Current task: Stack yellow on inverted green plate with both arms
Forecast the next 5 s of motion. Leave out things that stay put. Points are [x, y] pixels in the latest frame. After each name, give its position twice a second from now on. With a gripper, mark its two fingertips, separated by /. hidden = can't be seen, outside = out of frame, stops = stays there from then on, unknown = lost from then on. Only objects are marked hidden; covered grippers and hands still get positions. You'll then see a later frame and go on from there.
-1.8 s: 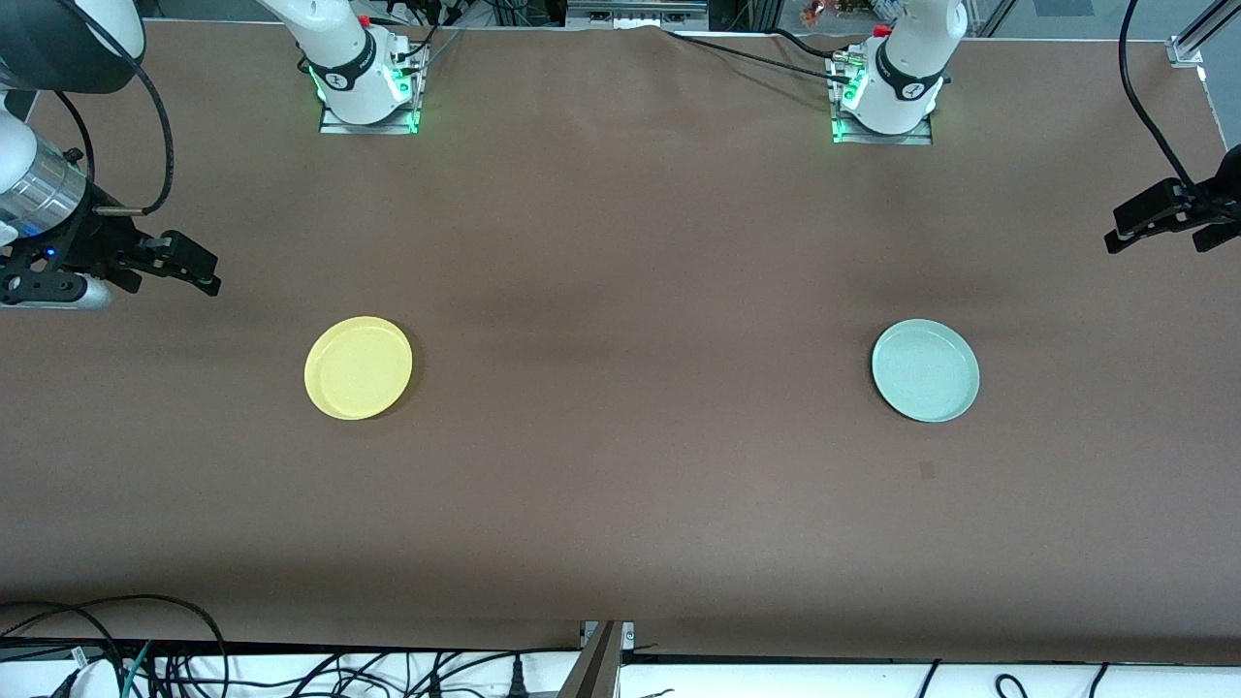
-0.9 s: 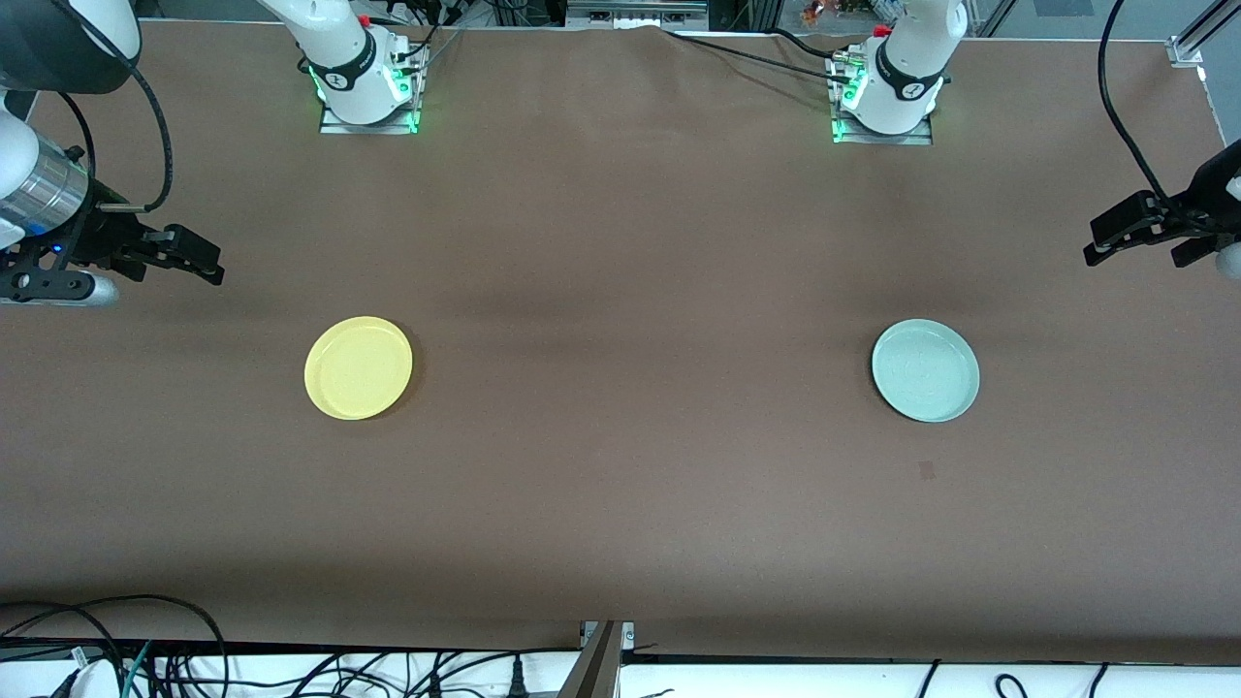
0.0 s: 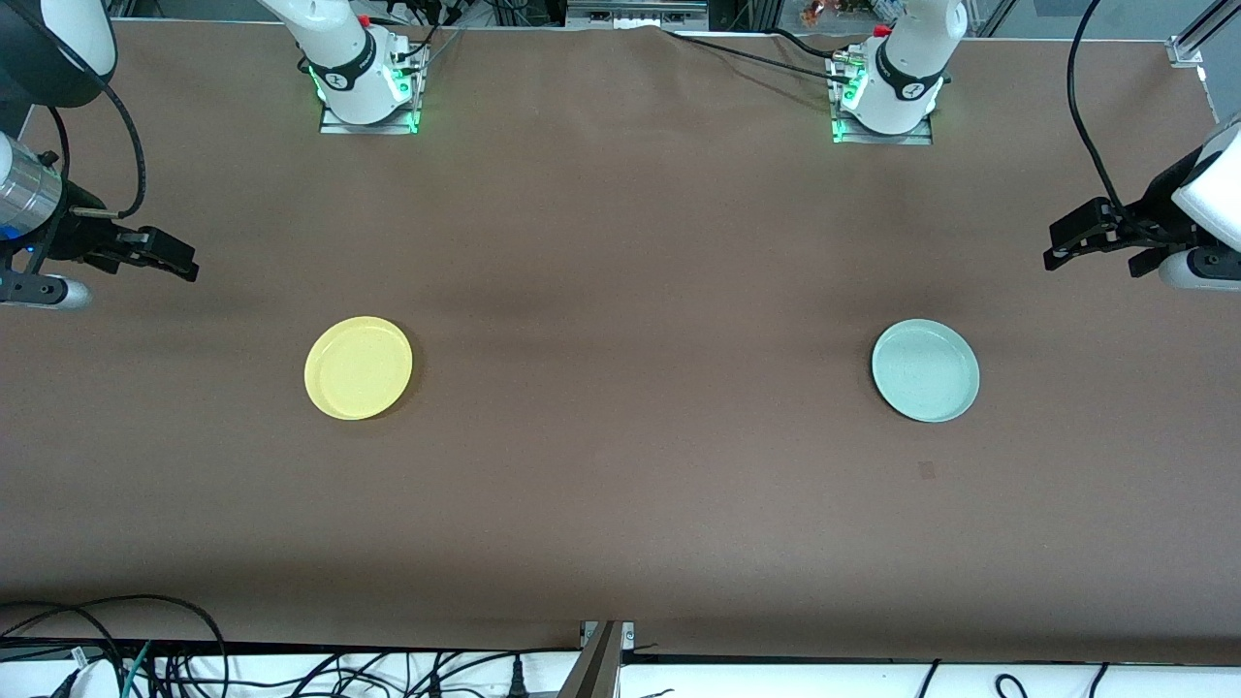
robot's left gripper: [1049, 262]/[1128, 268] [1049, 263]/[1127, 268] [1051, 260]/[1130, 265] [1052, 259]/[1132, 263] [1047, 261]/[1126, 264] [1047, 261]/[1125, 265] [1040, 264]/[1117, 268] [1040, 265]/[1116, 269] [1041, 282]/[1117, 285] [1020, 338]/[1087, 340] [976, 357]/[1030, 356]

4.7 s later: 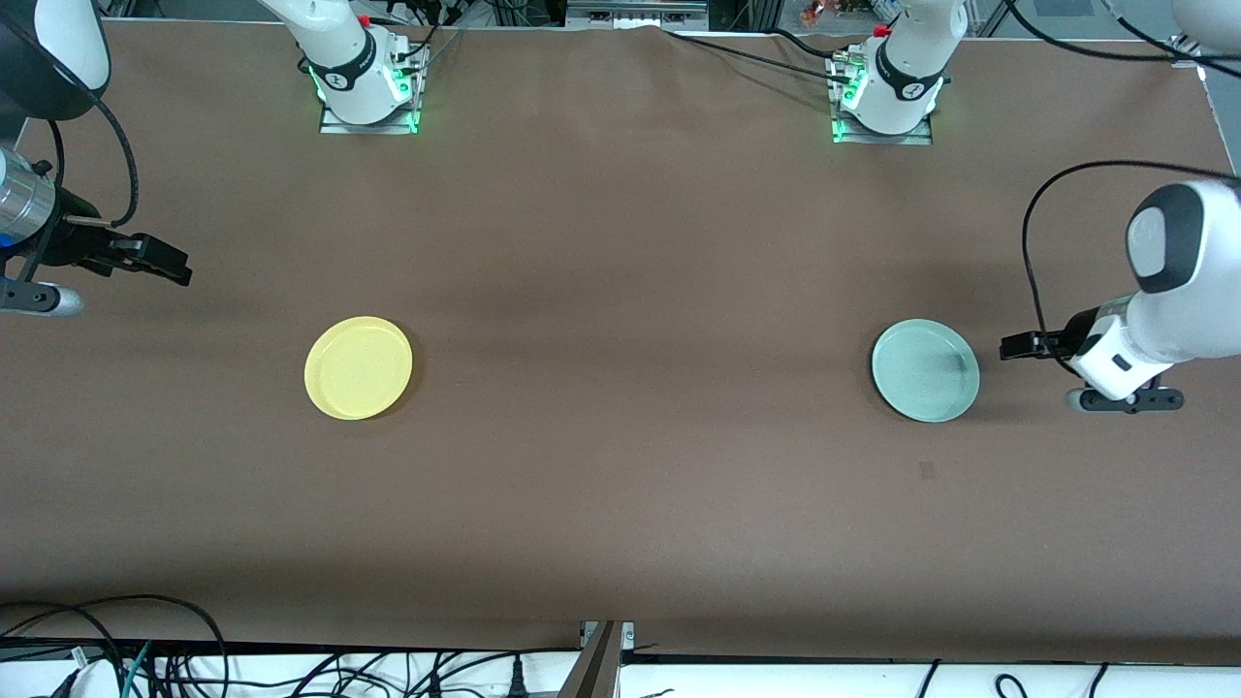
pale green plate: [925, 370] [925, 370] [925, 370] [925, 370] [923, 361] [920, 349] [878, 334] [786, 330] [722, 339] [669, 343] [614, 351]
robot's left gripper: [1004, 354]/[1062, 353] [959, 351]/[1010, 349] [964, 353]/[1012, 351] [959, 356]/[995, 355] [973, 358]/[977, 358] [972, 350]/[974, 350] [943, 327]/[945, 327] [838, 325]/[840, 325] [764, 326]/[766, 326] [694, 316]/[696, 316] [630, 329]/[630, 329]

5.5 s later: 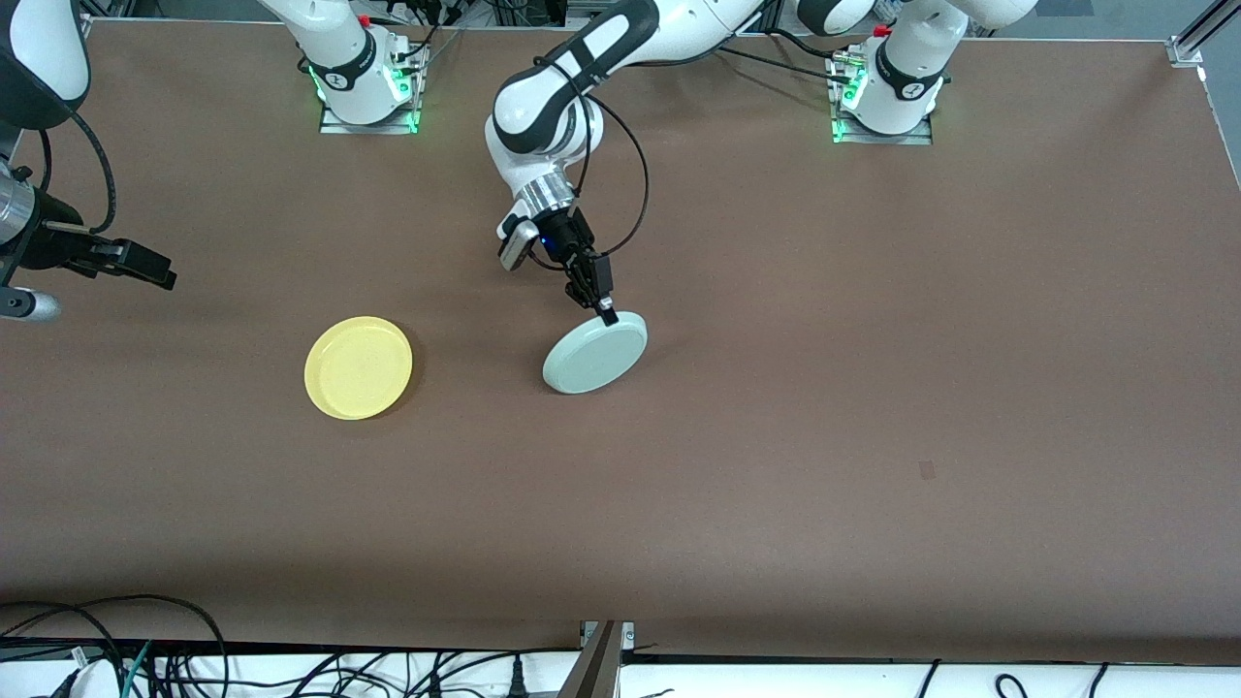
pale green plate: [595, 353] [582, 332] [569, 323] [565, 330] stops
yellow plate: [359, 368] [359, 368] [359, 368] [359, 368] [359, 368] [359, 368] [359, 368] [359, 368] [395, 358] [450, 341] [503, 326]
robot's left gripper: [615, 326]/[615, 325] [593, 310]/[603, 301] [540, 294]/[572, 286] [516, 313]/[556, 320] [512, 309]/[559, 314] [505, 304]/[559, 304] [547, 320]/[607, 313] [623, 309]/[687, 303] [753, 287]/[829, 289] [891, 250]/[977, 263] [1019, 206]/[1106, 226]
robot's right gripper: [101, 271]/[169, 282] [100, 266]/[168, 278] [105, 262]/[171, 275] [151, 295]/[210, 309] [213, 326]/[267, 335] [258, 338]/[307, 345] [280, 344]/[323, 355] [305, 348]/[329, 356] [320, 353]/[321, 354] [351, 347]/[352, 347] [446, 323]/[447, 323]

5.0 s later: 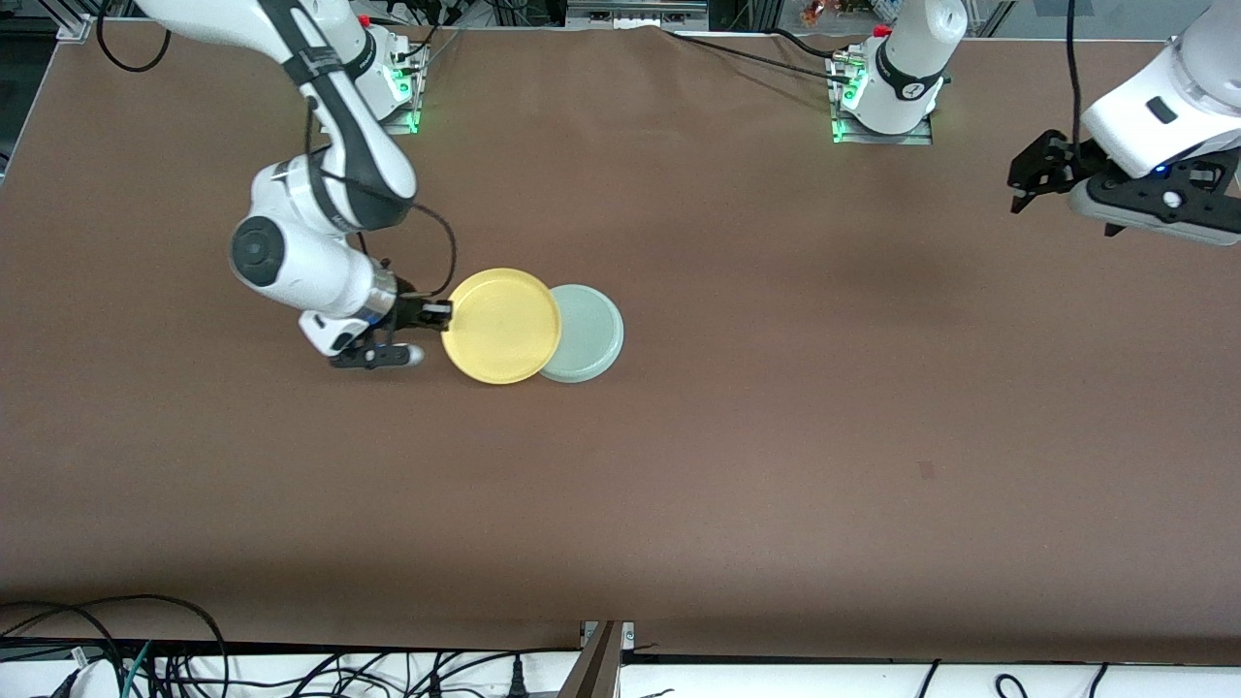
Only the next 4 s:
yellow plate: [500, 326] [532, 327] [564, 327] [578, 328] stops
robot's left gripper: [1013, 208]/[1100, 229] [1030, 216]/[1110, 235] [1050, 224]/[1133, 233] [1049, 236]/[1133, 241] [1054, 249]/[1137, 254] stops
robot's right gripper: [440, 325]/[441, 325] [516, 317]/[517, 317] [521, 327]/[523, 327] [488, 326]/[528, 322] [344, 300]/[408, 296] [172, 269]/[248, 263] [53, 207]/[134, 211] [45, 196]/[125, 200] [44, 195]/[123, 199]

